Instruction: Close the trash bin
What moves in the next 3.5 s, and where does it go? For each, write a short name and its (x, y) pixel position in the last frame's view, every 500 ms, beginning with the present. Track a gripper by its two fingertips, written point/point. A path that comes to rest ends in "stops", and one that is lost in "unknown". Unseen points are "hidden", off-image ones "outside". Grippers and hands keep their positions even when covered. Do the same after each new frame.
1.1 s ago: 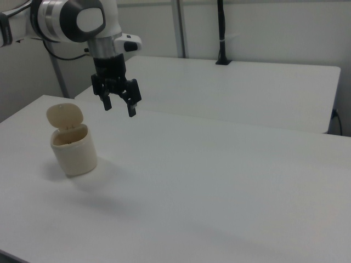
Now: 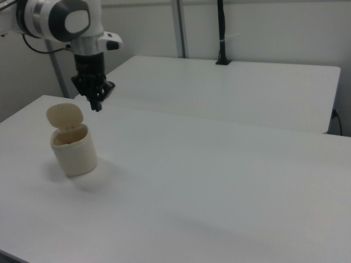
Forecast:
cream trash bin lid: (65, 116) (65, 116) (65, 117) (65, 119) (66, 124) (68, 129) (69, 135) (69, 135)
gripper: (101, 111)/(96, 109) (78, 95)/(78, 95) (65, 92)/(65, 92) (64, 109)/(63, 109) (73, 131)/(73, 131) (73, 138)/(72, 138) stops

